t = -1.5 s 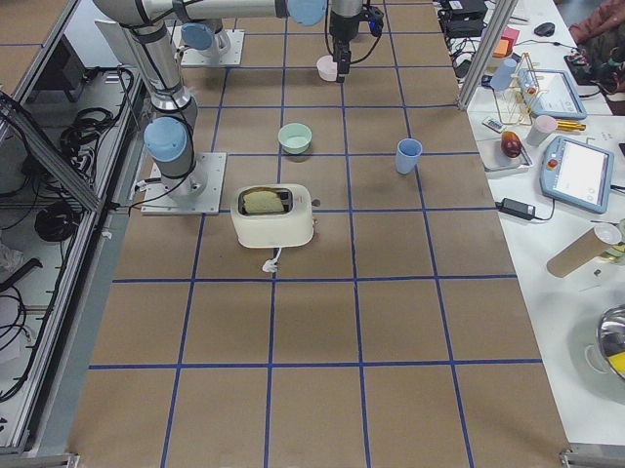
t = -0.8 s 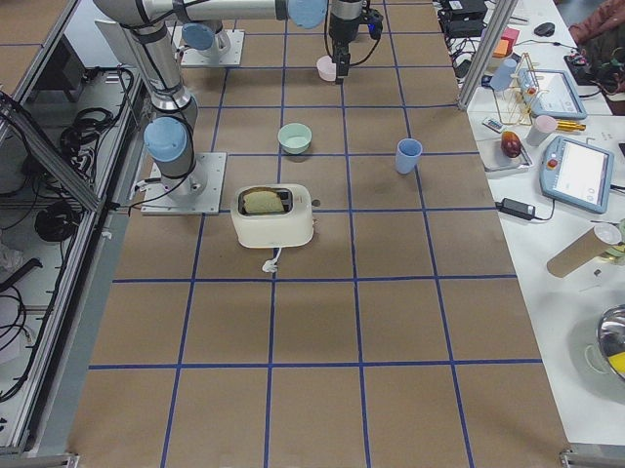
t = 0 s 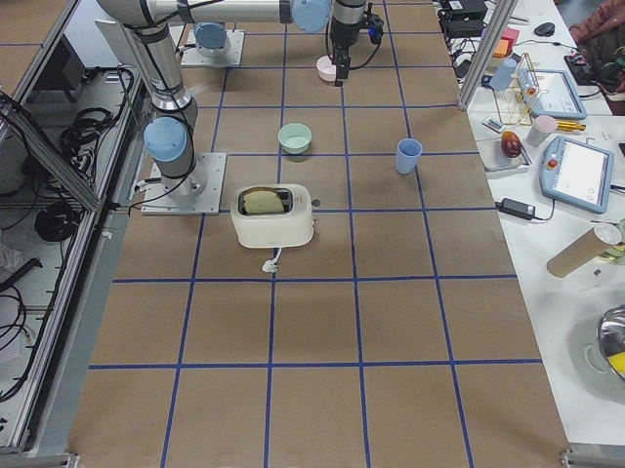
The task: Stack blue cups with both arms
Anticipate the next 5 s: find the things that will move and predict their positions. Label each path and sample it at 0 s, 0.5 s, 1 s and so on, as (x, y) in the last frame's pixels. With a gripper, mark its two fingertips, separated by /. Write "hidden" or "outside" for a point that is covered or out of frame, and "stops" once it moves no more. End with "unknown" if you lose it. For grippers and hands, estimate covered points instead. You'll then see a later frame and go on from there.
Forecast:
blue cup: (408, 156) (408, 156) (408, 156) (408, 156) (408, 156) (408, 156) (407, 154) (404, 145) (401, 126) (400, 118) (400, 109)
blue cup: hidden hidden hidden (355, 21) (369, 34) (383, 46) (391, 63) (391, 82) (392, 94) stops
robot's left gripper: outside/(348, 10) (349, 8)/(348, 20) (349, 15)/(348, 21) (356, 14)/(356, 14) (378, 22)/(378, 23) (396, 51)/(396, 51) (398, 73)/(398, 74) (394, 83)/(395, 83) (393, 88)/(393, 89) (393, 89)/(393, 90) (393, 76)/(399, 85)
robot's right gripper: (337, 68)/(340, 88) (375, 82)/(380, 101) (418, 113)/(426, 132) (422, 139)/(430, 159) (414, 149)/(420, 169) (406, 158)/(411, 172) (405, 162)/(405, 163) (407, 154)/(407, 155) (403, 132)/(404, 133) (403, 124)/(403, 125) (403, 116)/(403, 117)

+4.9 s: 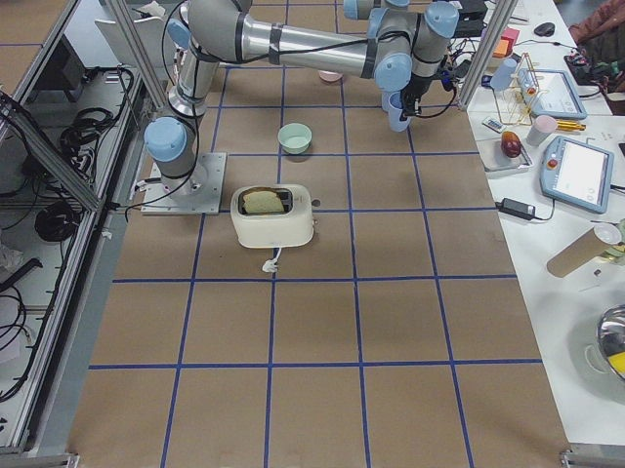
blue cup: (400, 112) (398, 97) (397, 82) (395, 66) (394, 68) (394, 71) (394, 73) (395, 76) (395, 79) stops
robot's left gripper: (392, 81)/(397, 89) (391, 48)/(401, 60) outside/(372, 7) outside outside outside stops
robot's right gripper: (403, 119)/(403, 120) (399, 97)/(400, 98) (395, 81)/(395, 82) (395, 70)/(395, 71) (392, 71)/(392, 72) (392, 73)/(392, 74) (393, 75)/(393, 75) (395, 76)/(395, 77) (396, 78)/(396, 79) (401, 69)/(400, 83) (403, 65)/(402, 82)

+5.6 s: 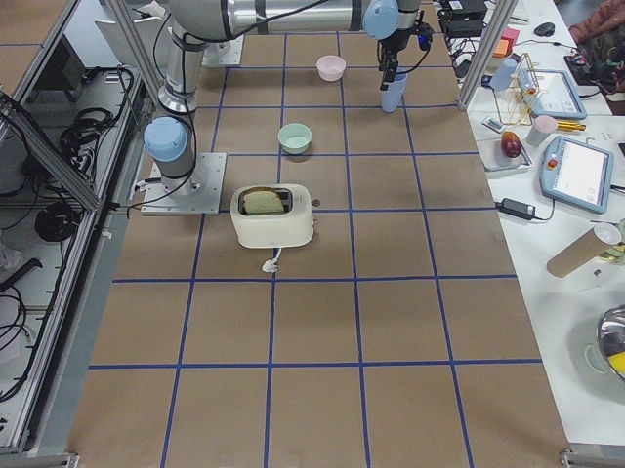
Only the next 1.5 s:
robot's right gripper: (370, 75)/(371, 93) (353, 73)/(353, 92) (347, 72)/(347, 90) (347, 65)/(346, 84)

